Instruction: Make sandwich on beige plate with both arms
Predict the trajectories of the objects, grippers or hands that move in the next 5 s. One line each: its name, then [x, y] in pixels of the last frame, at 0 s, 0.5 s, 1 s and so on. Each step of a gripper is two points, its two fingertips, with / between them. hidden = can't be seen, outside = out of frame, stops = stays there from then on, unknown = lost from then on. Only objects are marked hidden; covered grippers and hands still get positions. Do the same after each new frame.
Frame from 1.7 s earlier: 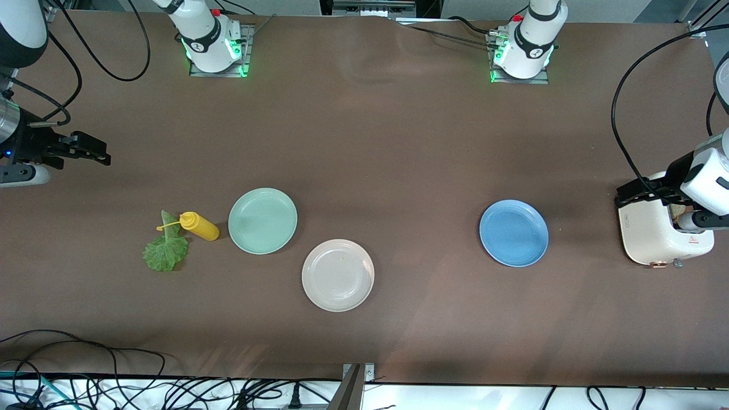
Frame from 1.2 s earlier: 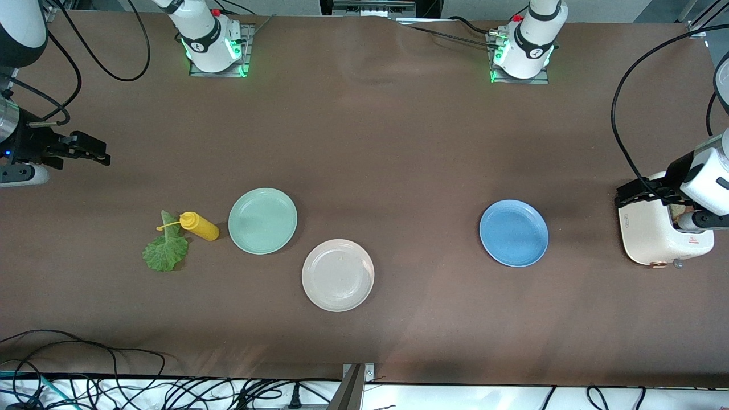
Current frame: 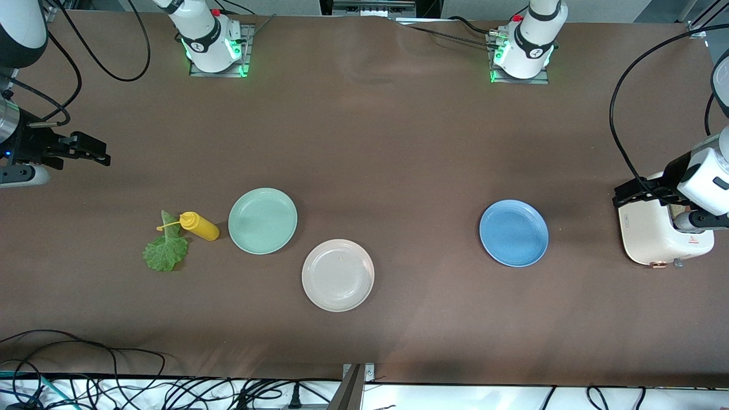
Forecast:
robot's left gripper: [616, 203]/[658, 201] [615, 203]/[658, 202] [615, 203]/[657, 202] [614, 203]/[656, 202] [614, 203]/[656, 202] [613, 203]/[656, 202] [613, 204]/[655, 202] [611, 204]/[653, 203] [611, 205]/[653, 203] [613, 205]/[654, 203] [648, 203]/[689, 201]

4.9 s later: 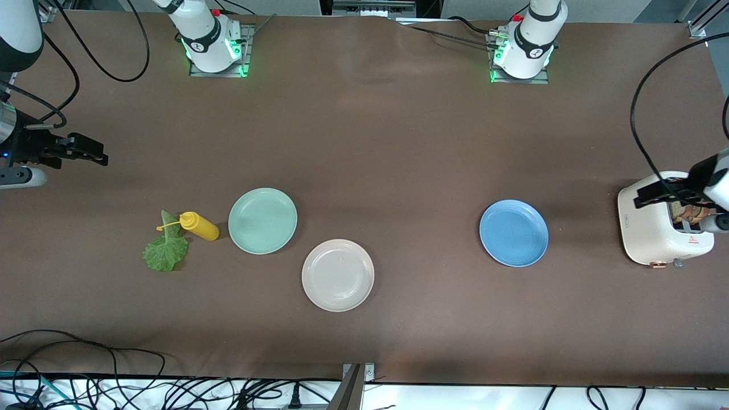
bread slice: [681, 200] [681, 200] [681, 200] [681, 200] [681, 200] [681, 200] [682, 200] [691, 200] [684, 203] [607, 219] [530, 235]
robot's left gripper: [637, 204]/[679, 202] [666, 203]/[705, 200] [669, 202]/[706, 201] [664, 204]/[698, 204] [661, 204]/[693, 204] [667, 202]/[692, 202] [675, 202]/[680, 202] [702, 198]/[707, 199] [724, 193]/[728, 193] [666, 208]/[670, 208] [547, 221]/[550, 220]

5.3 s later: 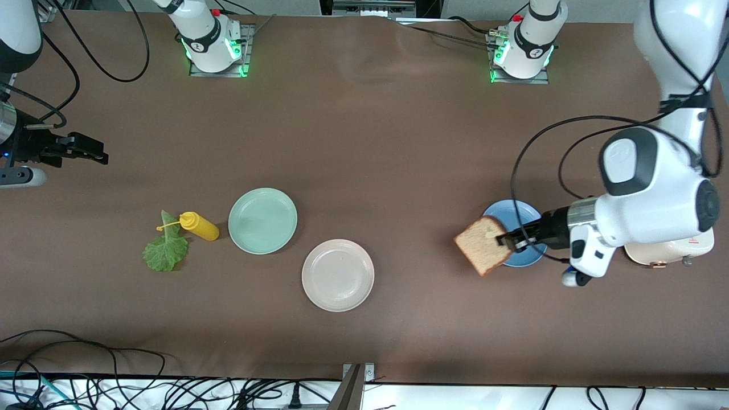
bread slice: [484, 245] [406, 268] [357, 271] [346, 267] stops
robot's left gripper: [494, 241]/[496, 239] [416, 263]/[418, 261] [364, 261]/[366, 260] [353, 258]/[354, 257] [352, 257]/[354, 256] [352, 256]/[355, 254] [348, 260]/[366, 249] [350, 254]/[373, 244] [360, 251]/[384, 241] [398, 257]/[425, 248] [472, 253]/[505, 243]
robot's right gripper: [62, 163]/[104, 160] [62, 163]/[104, 160] [62, 163]/[104, 160] [62, 163]/[104, 160] [62, 163]/[104, 160] [62, 163]/[104, 160] [62, 163]/[104, 160] [62, 163]/[104, 160] [63, 164]/[105, 161] [84, 179]/[123, 176] [83, 181]/[122, 178]

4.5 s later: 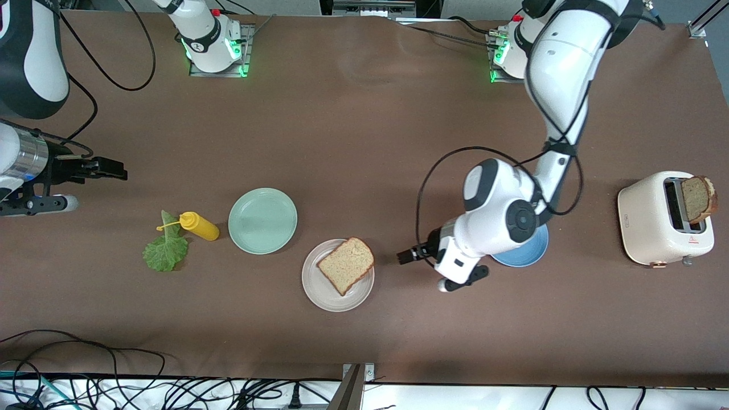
green lettuce leaf: [166, 246] [166, 246] [166, 246] [166, 246] [166, 246] [166, 246] [166, 246] [165, 246] [152, 236] [137, 225] [130, 215]
robot's left gripper: [401, 257]/[429, 248] [476, 253]/[509, 242] [535, 237]/[575, 227] [573, 216]/[617, 208] [595, 211]/[640, 207] stops
robot's right gripper: [84, 179]/[123, 176] [83, 181]/[122, 178] [87, 199]/[124, 195] [86, 225]/[122, 221] [113, 241]/[145, 237] [135, 247]/[164, 243] [145, 247]/[174, 244] [153, 247]/[172, 245] [149, 239]/[155, 238] [135, 226]/[141, 224] [127, 216]/[133, 214]

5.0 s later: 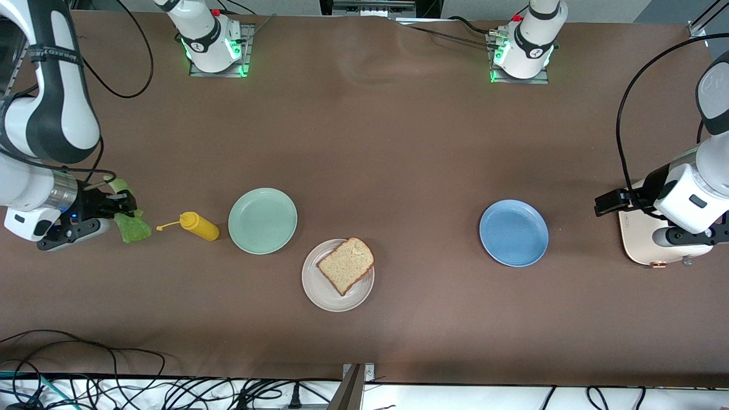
green lettuce leaf: [130, 215] [191, 225] [257, 236] [311, 241] [345, 246] [339, 252] [347, 254] [353, 255] stops
robot's left gripper: [598, 211]/[642, 208] [597, 211]/[640, 208] [595, 211]/[639, 208] [587, 210]/[630, 208] [592, 210]/[635, 208] [593, 211]/[636, 208] [622, 214]/[664, 208] [683, 207]/[727, 203] [711, 199]/outside [708, 200]/outside [698, 200]/outside
robot's right gripper: [128, 216]/[133, 214] [191, 219]/[196, 218] [256, 237]/[261, 237] [308, 243]/[313, 244] [344, 244]/[349, 246] [335, 253]/[339, 254] [334, 251]/[353, 258] [329, 249]/[357, 259] [313, 256]/[341, 266] [247, 239]/[280, 244] [157, 211]/[194, 209]

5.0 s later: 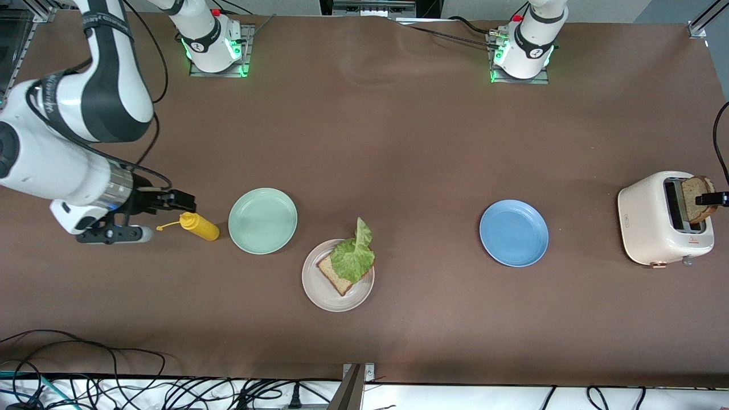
bread slice: [698, 199] [701, 199] [708, 194] [720, 182] [714, 174] [688, 173] [671, 176] stops
robot's left gripper: [698, 200]/outside [706, 199]/[711, 199] [724, 190]/outside outside outside [706, 162]/[710, 163] [688, 167]/[692, 167] stops
robot's right gripper: [157, 210]/[193, 209] [119, 195]/[158, 193] [95, 199]/[133, 187] [97, 211]/[123, 190] [133, 234]/[144, 207] [163, 238]/[167, 208] [180, 239]/[183, 209] [199, 244]/[201, 214] [209, 246]/[211, 219] [215, 243]/[217, 228] [206, 251]/[207, 236]

